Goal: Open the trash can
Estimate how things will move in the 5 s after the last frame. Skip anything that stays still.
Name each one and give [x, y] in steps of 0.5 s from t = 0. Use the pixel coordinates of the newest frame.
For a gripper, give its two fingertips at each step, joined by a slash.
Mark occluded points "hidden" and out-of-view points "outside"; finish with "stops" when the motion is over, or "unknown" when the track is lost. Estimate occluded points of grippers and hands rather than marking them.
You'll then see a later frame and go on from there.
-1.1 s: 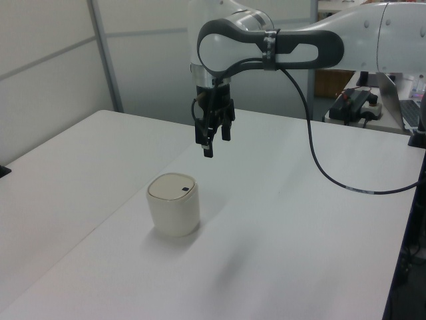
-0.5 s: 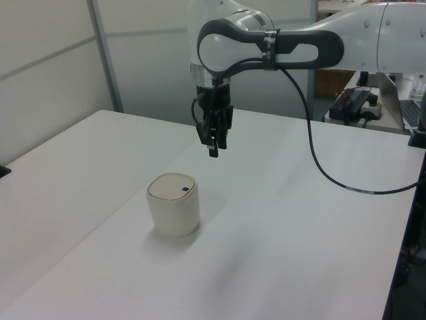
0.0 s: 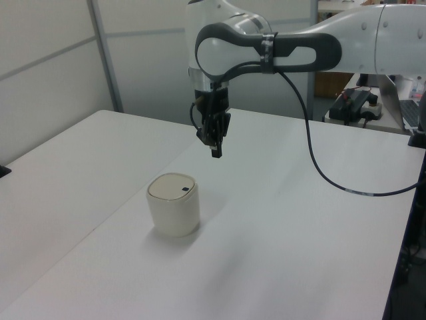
small cream trash can: [174, 204] [174, 204] [173, 204] [171, 203] [170, 200] stops
gripper: [218, 156]/[217, 156] [192, 170]/[192, 170] [178, 191]/[178, 192] [175, 191]/[175, 191] [180, 183]/[180, 183] [205, 159]/[201, 164] [229, 137]/[214, 150] [229, 134]/[212, 150] stops

